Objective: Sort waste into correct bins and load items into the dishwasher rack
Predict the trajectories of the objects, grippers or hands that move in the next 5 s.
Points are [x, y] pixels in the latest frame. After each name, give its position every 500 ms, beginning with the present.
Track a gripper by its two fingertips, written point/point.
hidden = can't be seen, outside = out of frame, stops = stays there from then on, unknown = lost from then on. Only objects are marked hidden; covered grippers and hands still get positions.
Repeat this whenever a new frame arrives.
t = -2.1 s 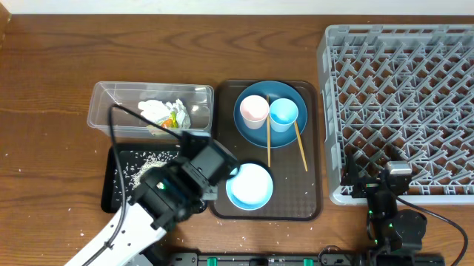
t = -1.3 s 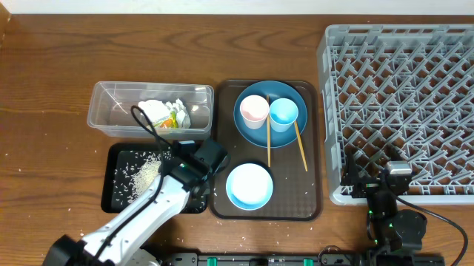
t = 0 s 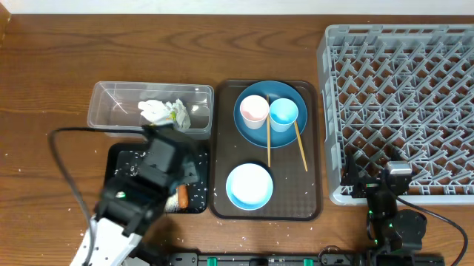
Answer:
wooden chopstick: [301, 146] [301, 146] [301, 146] [301, 146] [301, 146] [301, 146] [301, 146] [300, 144] [299, 141] [306, 130] [327, 110]
robot's left gripper: [171, 159]/[191, 154] [148, 153]/[178, 140] stops
robot's right gripper: [349, 151]/[389, 150] [349, 151]/[389, 150] [350, 149]/[384, 151] [356, 135]/[391, 137] [338, 96]/[369, 106] [300, 126]/[316, 126] [297, 143]/[310, 143] [295, 153]/[303, 152] [300, 156]/[300, 156] [308, 146]/[308, 146] [333, 130]/[333, 130]

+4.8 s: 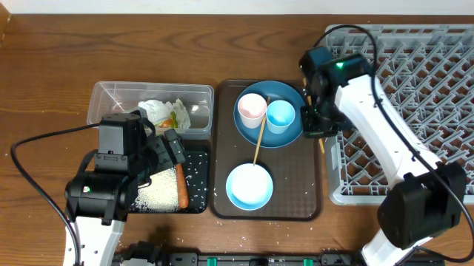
wooden chopstick: [314, 115] [345, 103] [348, 99] [346, 100] [344, 106] stops
robot's right gripper: [319, 136]/[319, 136] [351, 124]/[351, 124] [353, 116]/[353, 116] [348, 123]/[348, 123] [343, 124]/[354, 124] [324, 131]/[334, 133] [289, 128]/[309, 139] [253, 139]/[270, 145] [247, 142]/[268, 149] [259, 156]/[268, 159] [256, 156]/[264, 160]

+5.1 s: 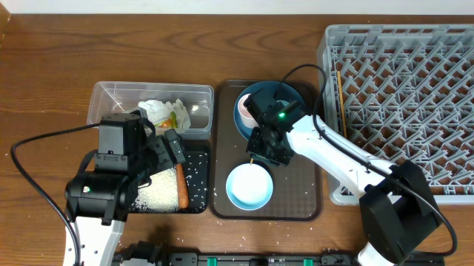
wooden chopstick: [260, 131] [259, 130] [260, 130] hidden hidden hidden [277, 105] [330, 88] [340, 86] [348, 89] [352, 93]
robot's right gripper: [256, 157]/[264, 160] [253, 158]/[262, 162] [252, 152]/[261, 156] [248, 153]/[255, 156] [255, 158]/[255, 158] [256, 157]/[256, 157] [273, 142]/[273, 142] [329, 131]/[329, 131] [347, 129]/[347, 129] [352, 130]/[352, 130] [357, 130]/[357, 130]

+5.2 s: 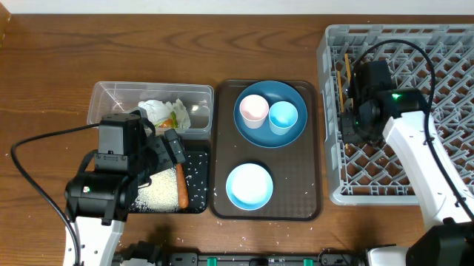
wooden chopstick: [353, 94] [349, 100] [346, 146] stops
robot's right gripper: [356, 133]/[356, 133] [351, 137]/[353, 137] [346, 138]/[356, 137] [317, 136]/[323, 136] [273, 160]/[279, 159] [232, 189]/[241, 184] [226, 198]/[238, 188] [232, 201]/[241, 194] [232, 204]/[240, 199] [236, 204]/[242, 200] [250, 190]/[258, 186]

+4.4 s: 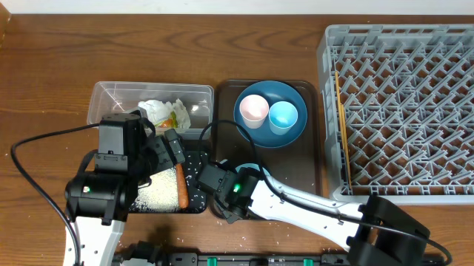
light blue bowl: [250, 186] hidden hidden hidden hidden hidden hidden [258, 182] [265, 155] [333, 90] [371, 32]
robot's right gripper: [234, 205]/[241, 200] [250, 192]/[256, 188] [247, 192]/[258, 186] [243, 190]/[253, 185] [245, 188]/[254, 184] [247, 189]/[255, 185] [249, 188]/[253, 186] [252, 188]/[252, 188] [251, 168]/[251, 168] [339, 93]/[339, 93] [387, 32]/[387, 32]

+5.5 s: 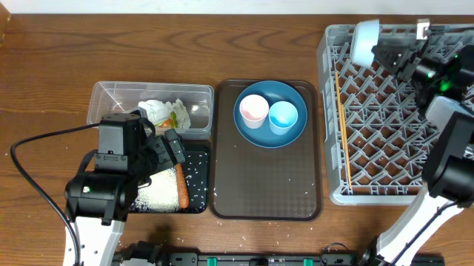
light blue bowl: [364, 43] [371, 47] [397, 50] [402, 67] stops
robot's right gripper: [372, 48]/[372, 48] [375, 52]/[375, 52] [400, 55]/[400, 55] [404, 54]/[404, 54] [424, 27]/[424, 27] [393, 23]/[393, 23] [413, 31]/[413, 31] [429, 57]/[429, 57] [416, 68]/[416, 68] [412, 62]/[412, 62] [416, 58]/[416, 58]

